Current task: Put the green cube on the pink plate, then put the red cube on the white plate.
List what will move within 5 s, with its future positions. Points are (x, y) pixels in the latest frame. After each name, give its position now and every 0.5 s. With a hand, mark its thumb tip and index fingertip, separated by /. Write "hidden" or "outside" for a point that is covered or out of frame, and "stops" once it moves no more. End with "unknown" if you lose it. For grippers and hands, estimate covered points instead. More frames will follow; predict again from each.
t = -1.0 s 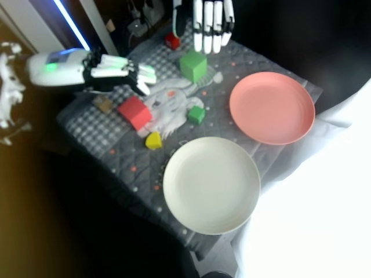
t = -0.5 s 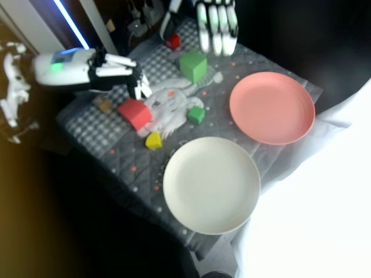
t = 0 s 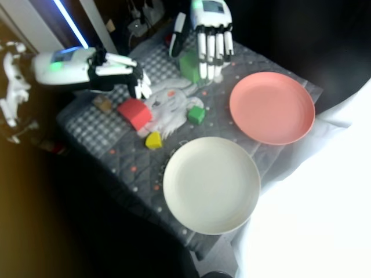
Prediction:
large green cube: (193, 66) (203, 58) (213, 50) (249, 39) (268, 56) (275, 79) (272, 98) stops
left robot hand: (122, 86)/(148, 85) (123, 86)/(148, 85) (123, 86)/(148, 85) (125, 87)/(151, 85) (126, 88)/(152, 85) (126, 88)/(154, 85) (127, 88)/(155, 84) (127, 92)/(160, 86) (124, 106)/(158, 106) (124, 112)/(156, 114) (125, 112)/(152, 114)
right robot hand: (173, 55)/(203, 77) (184, 51)/(211, 67) (196, 47)/(219, 56) (231, 41)/(261, 42) (248, 59)/(282, 66) (256, 76)/(290, 90) (247, 80)/(298, 98) (224, 59)/(300, 67) (220, 41)/(294, 28) (217, 33)/(287, 11) (216, 32)/(279, 10)

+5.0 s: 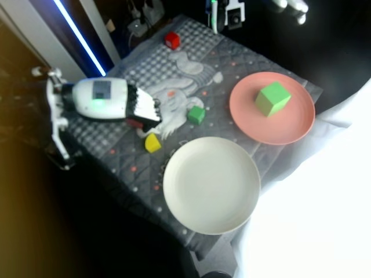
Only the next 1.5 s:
large red cube: (136, 114) (143, 101) (176, 119) hidden
left robot hand: (125, 112)/(152, 114) (130, 100)/(162, 102) (162, 115)/(199, 118) (183, 155)/(216, 160)
right robot hand: (216, 32)/(279, 10) (217, 31)/(281, 9) (206, 23)/(271, 1) (203, 19)/(269, 0)

